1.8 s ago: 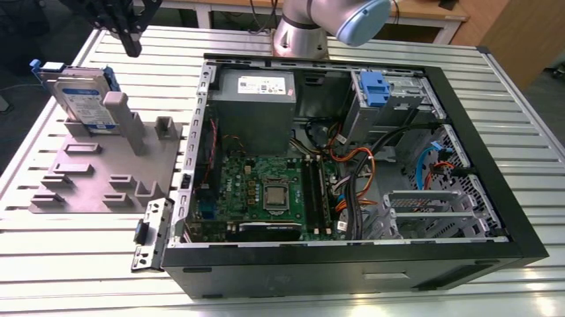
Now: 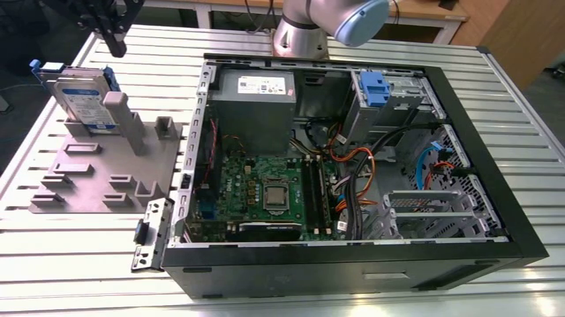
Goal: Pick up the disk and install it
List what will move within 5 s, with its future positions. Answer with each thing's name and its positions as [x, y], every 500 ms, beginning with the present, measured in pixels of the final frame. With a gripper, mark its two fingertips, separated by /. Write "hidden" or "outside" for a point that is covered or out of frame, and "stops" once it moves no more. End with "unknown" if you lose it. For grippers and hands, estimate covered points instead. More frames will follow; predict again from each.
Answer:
gripper: [124, 57]/[123, 57] [118, 57]/[118, 57] [117, 57]/[116, 57] [117, 57]/[116, 57] [116, 57]/[115, 57] [113, 57]/[113, 57] [112, 58]/[112, 57] [111, 58]/[111, 58] [110, 58]/[110, 58] [107, 58]/[107, 58] [102, 57]/[102, 57]

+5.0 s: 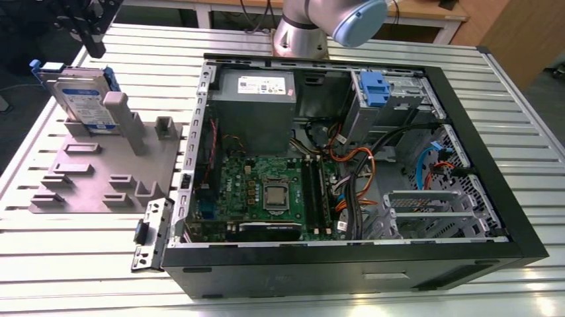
gripper: [102, 57]/[102, 57] [98, 57]/[98, 57] [96, 56]/[95, 56] [94, 57]/[94, 57] [94, 57]/[94, 57] [92, 57]/[92, 57] [89, 56]/[89, 56] [86, 55]/[85, 55] [78, 55]/[77, 55] [68, 54]/[67, 54] [58, 55]/[58, 55]

